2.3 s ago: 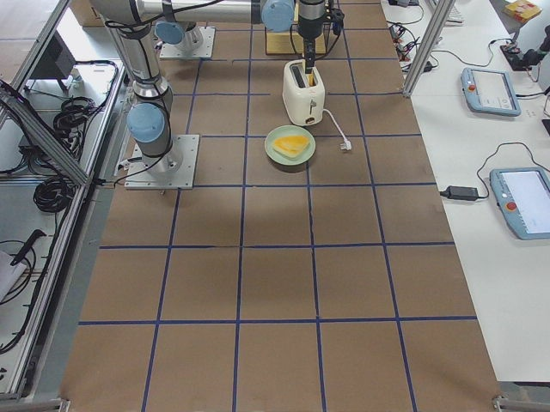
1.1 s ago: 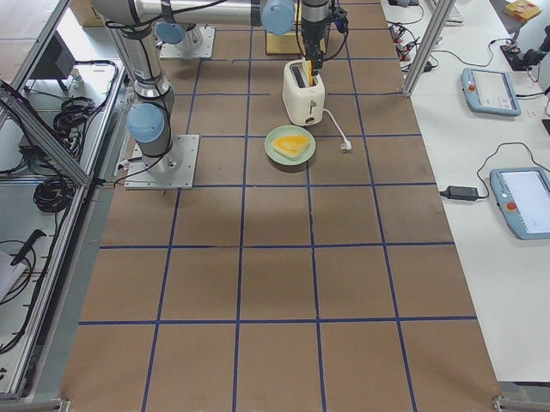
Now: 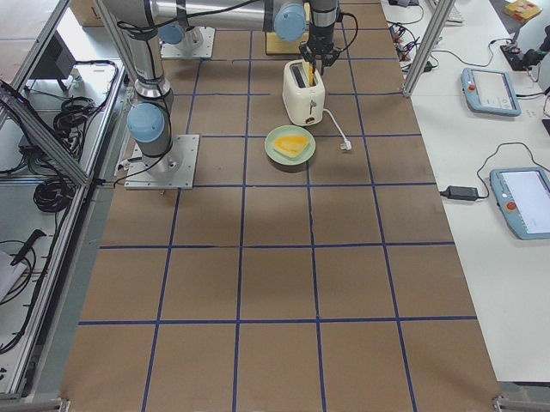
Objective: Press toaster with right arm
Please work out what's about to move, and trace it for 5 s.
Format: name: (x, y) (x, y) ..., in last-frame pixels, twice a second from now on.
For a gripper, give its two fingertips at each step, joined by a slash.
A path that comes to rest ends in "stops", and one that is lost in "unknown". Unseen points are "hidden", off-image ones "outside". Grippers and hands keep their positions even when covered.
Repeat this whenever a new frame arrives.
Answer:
black two-finger gripper: (322, 74)/(315, 72) (324, 80)/(316, 79) (323, 86)/(315, 86) (319, 93)/(311, 93) (315, 100)/(307, 100) (315, 103)/(306, 103) (317, 104)/(308, 104) (316, 106)/(308, 106) (315, 110)/(308, 110) stops

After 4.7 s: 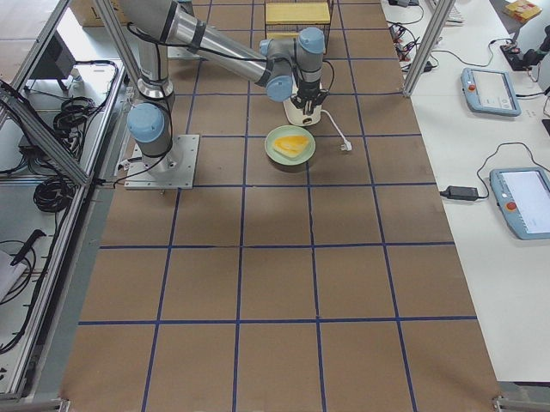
black two-finger gripper: (312, 114)/(305, 114) (314, 112)/(305, 112) (316, 110)/(305, 110) (317, 100)/(304, 97) (318, 87)/(303, 82) (317, 79)/(301, 71) (310, 79)/(300, 66) (309, 79)/(300, 66) (308, 78)/(301, 65) (305, 78)/(300, 65) (303, 77)/(300, 64)

